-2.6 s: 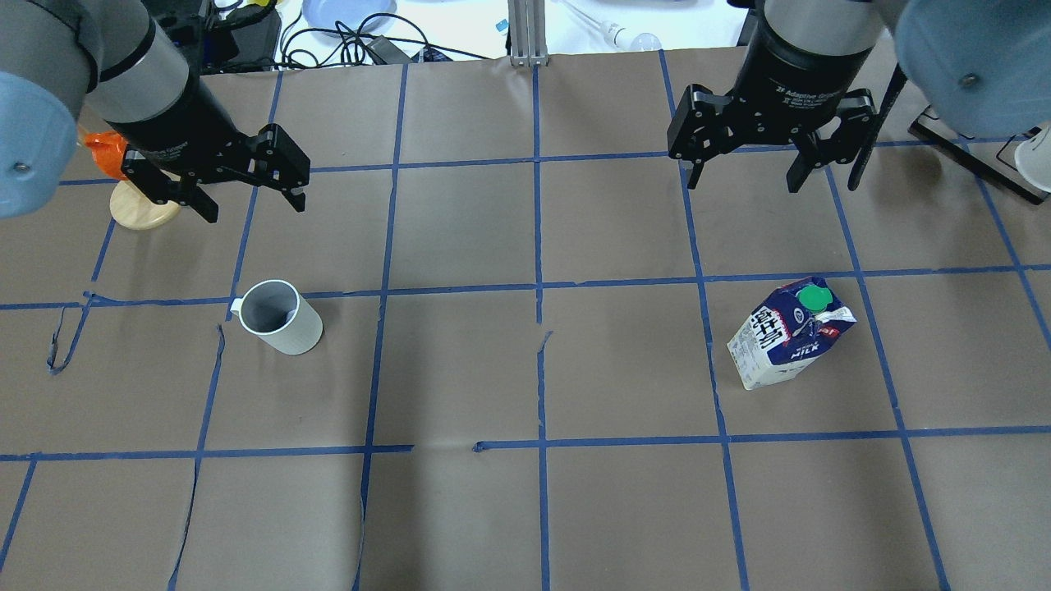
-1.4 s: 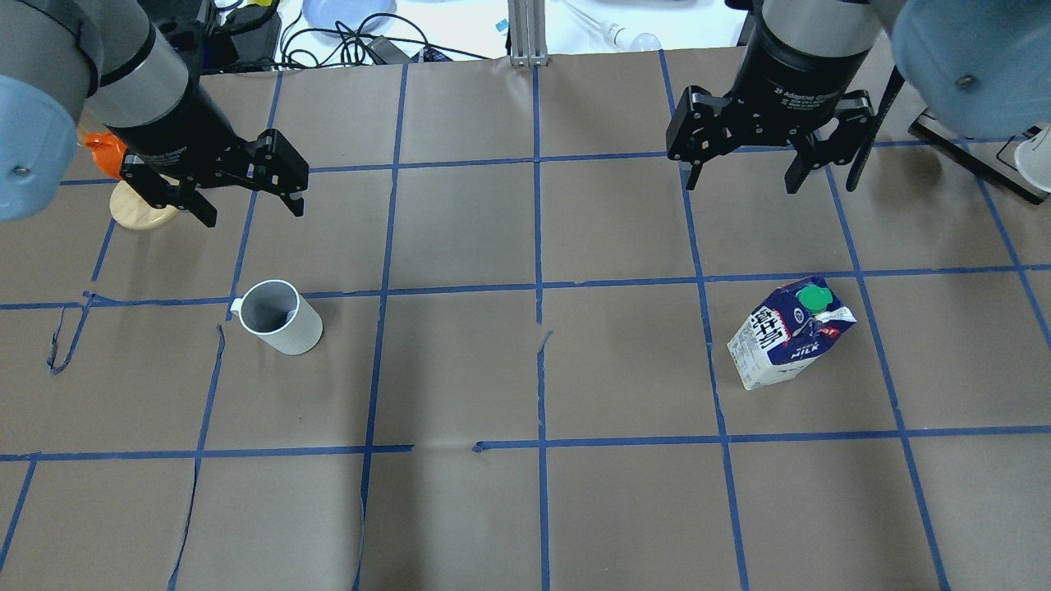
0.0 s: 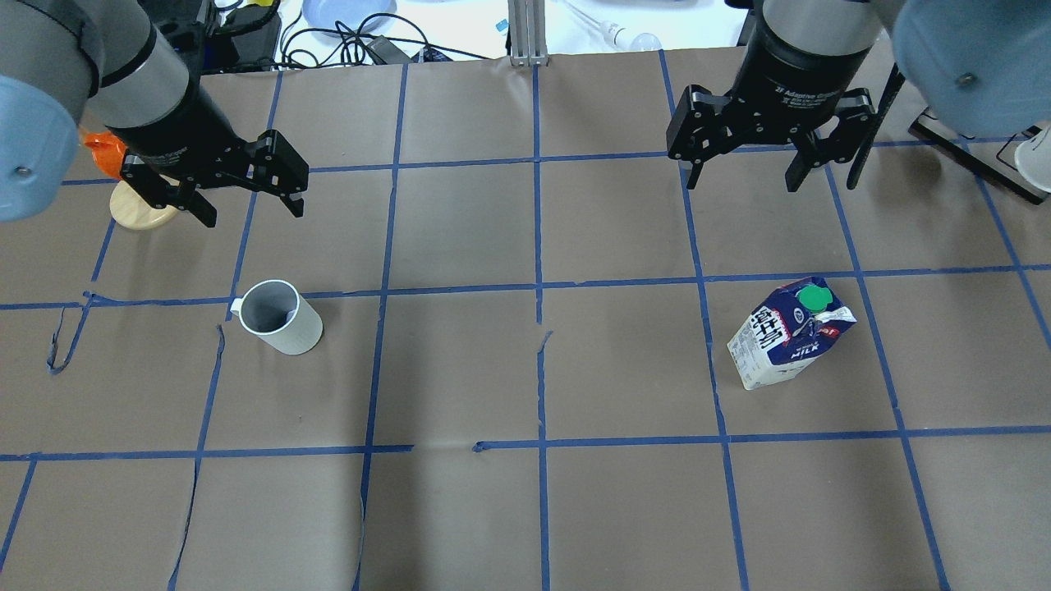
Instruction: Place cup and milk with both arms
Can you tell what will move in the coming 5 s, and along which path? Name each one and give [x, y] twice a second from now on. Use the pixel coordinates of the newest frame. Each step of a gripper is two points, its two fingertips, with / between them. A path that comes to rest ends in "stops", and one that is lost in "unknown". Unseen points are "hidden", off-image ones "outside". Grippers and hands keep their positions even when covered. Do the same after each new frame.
white mug: [281, 317] [281, 317] [281, 317] [281, 317] [281, 317] [282, 314] [286, 307] [289, 292] [319, 238] [410, 217] [501, 234]
robot's left gripper: [218, 221]/[298, 211] [203, 234]/[282, 221] [159, 253]/[235, 235] [195, 278]/[261, 260] [205, 310]/[267, 291] [216, 328]/[274, 308] [239, 331]/[276, 317] [260, 306]/[263, 305] [284, 244]/[287, 242] [387, 229]/[389, 227] [476, 249]/[478, 247]

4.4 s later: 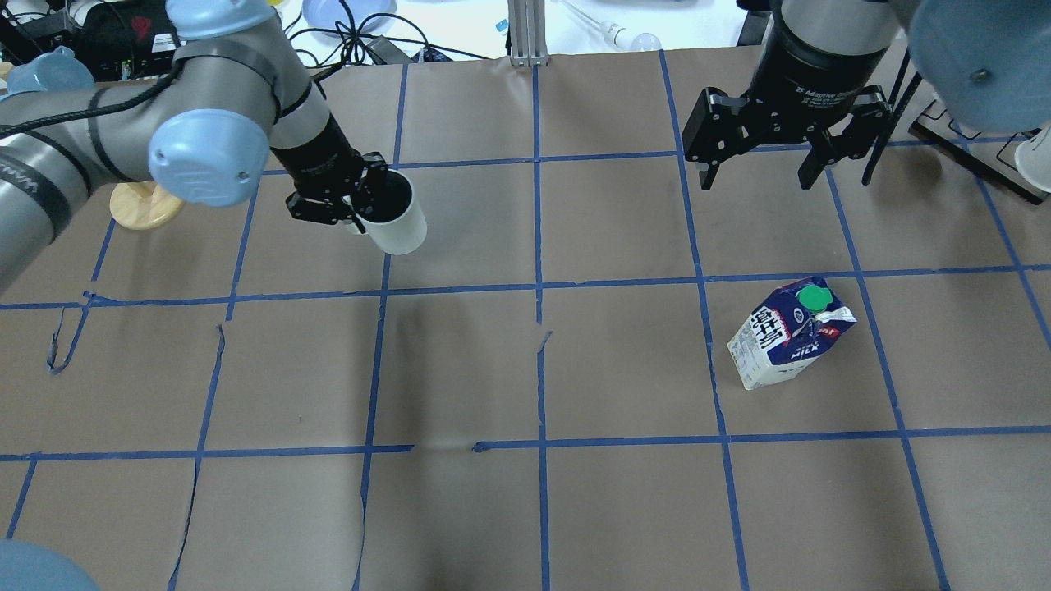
white mug: [389, 213] [485, 231] [515, 240] [522, 248] stops
blue and white milk carton: [788, 333] [788, 333] [788, 333] [788, 333] [788, 333] [788, 333] [788, 333] [787, 327] [746, 302] [678, 264] [615, 232]
robot's left gripper: [362, 228]/[365, 227] [460, 246]/[463, 245] [505, 265]/[507, 263] [499, 271]/[519, 258] [465, 234]/[516, 198] [372, 180]/[433, 151] [304, 159]/[371, 140] [242, 170]/[313, 154] [236, 195]/[309, 179] stops
robot's right gripper: [708, 180]/[799, 179] [708, 182]/[799, 182] [707, 183]/[798, 182] [714, 188]/[801, 184] [753, 224]/[827, 212] [778, 287]/[845, 264] [783, 316]/[843, 293] [783, 314]/[819, 300] [774, 269]/[801, 262] [693, 223]/[720, 223] [607, 206]/[632, 208]

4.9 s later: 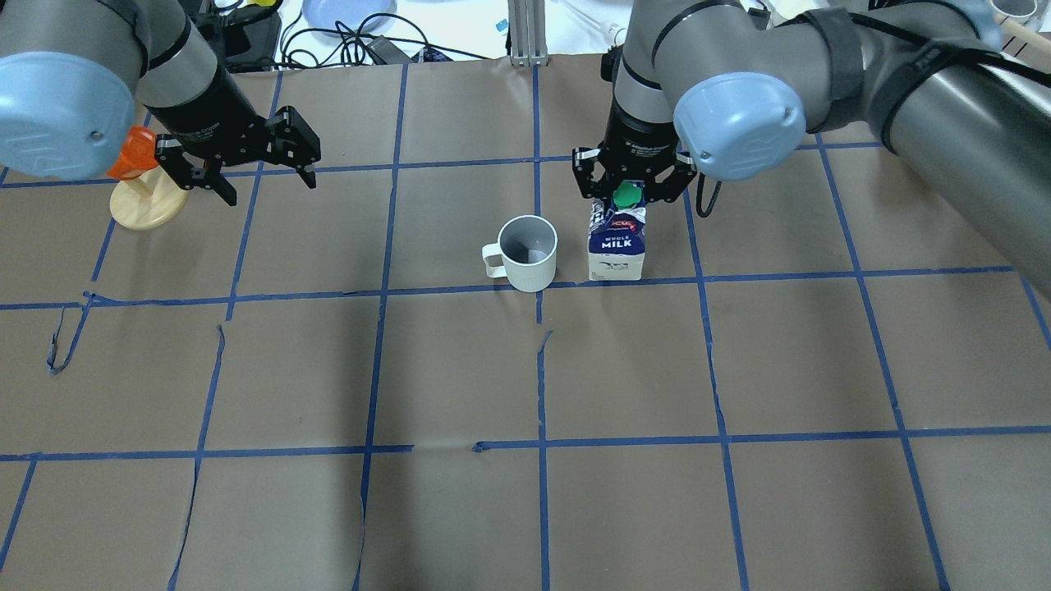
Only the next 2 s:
blue and white milk carton: [617, 231] [594, 234] stops
robot's right gripper: [613, 207]/[638, 208] [588, 207]/[614, 207] [575, 195]/[634, 196] [603, 159]/[681, 156] [679, 158]/[769, 150]

